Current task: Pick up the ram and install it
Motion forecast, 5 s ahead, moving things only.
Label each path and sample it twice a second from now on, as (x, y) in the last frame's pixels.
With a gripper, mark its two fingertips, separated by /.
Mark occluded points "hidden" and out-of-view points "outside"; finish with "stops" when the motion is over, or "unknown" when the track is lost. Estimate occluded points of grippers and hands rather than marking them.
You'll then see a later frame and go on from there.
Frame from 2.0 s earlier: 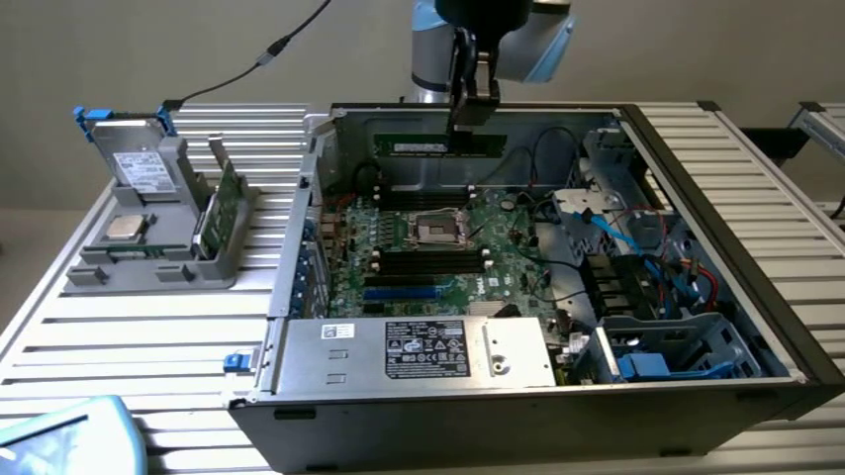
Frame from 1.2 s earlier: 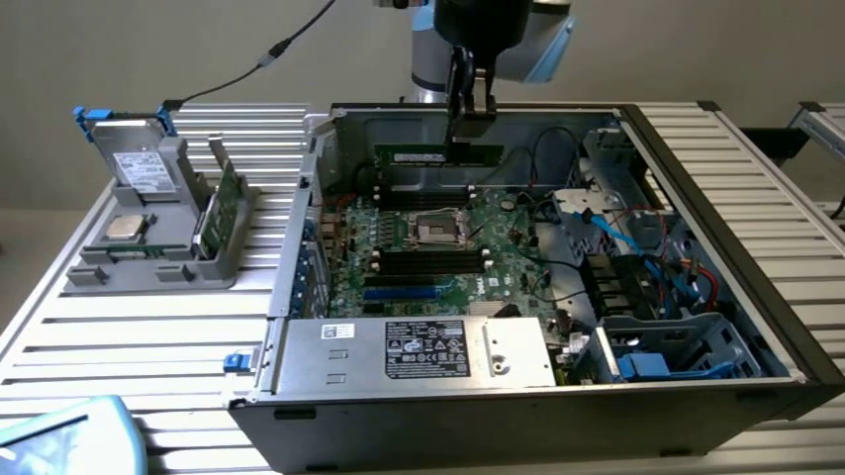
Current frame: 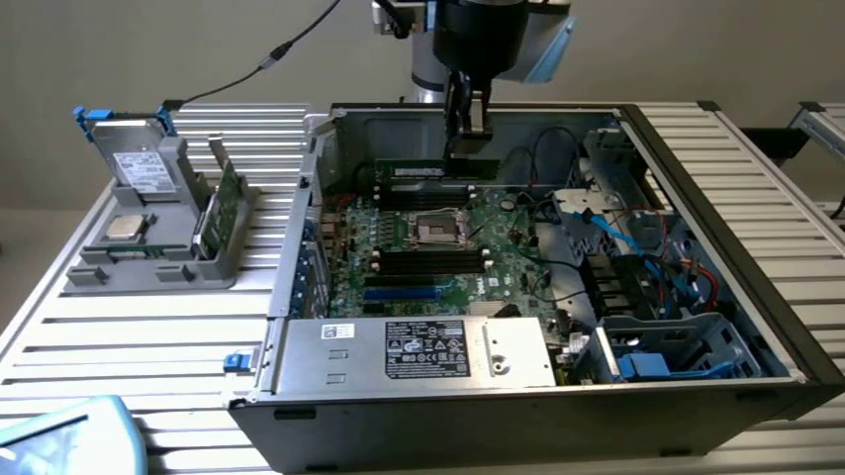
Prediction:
green RAM stick: (437, 170) (436, 176) (436, 182) (436, 189) (437, 195) (437, 201) (437, 206) (436, 210) (436, 215) (436, 222) (435, 227)
gripper: (453, 166)/(454, 168) (452, 173)/(452, 175) (451, 179)/(452, 181) (452, 185)/(453, 187) (453, 191)/(454, 193) (452, 197)/(453, 199) (452, 203)/(452, 205) (452, 208)/(452, 210) (451, 214)/(451, 216) (451, 219)/(451, 221) (450, 225)/(451, 227)

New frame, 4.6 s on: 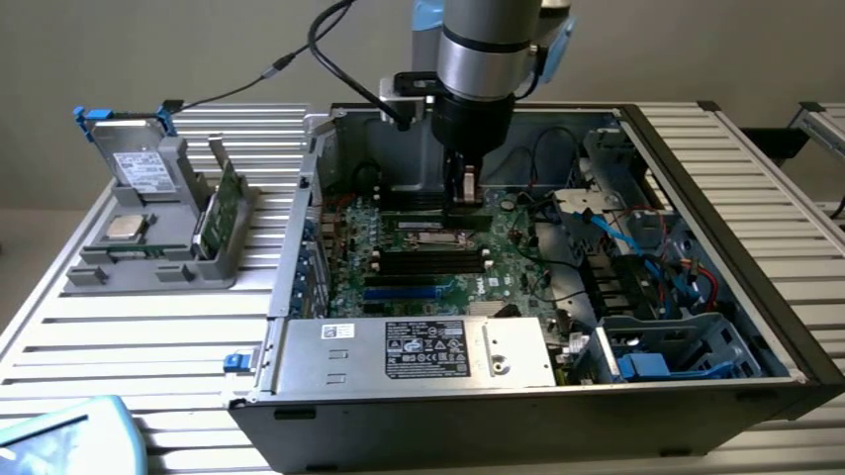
green RAM stick: (436, 223) (435, 228) (434, 233) (434, 237) (434, 241) (433, 246) (433, 247) (434, 251) stops
gripper: (451, 220)/(451, 222) (450, 226)/(451, 228) (450, 231)/(450, 233) (449, 236)/(449, 238) (448, 241)/(448, 243) (447, 245)/(447, 247) (447, 246)/(447, 248) (447, 250)/(447, 252) stops

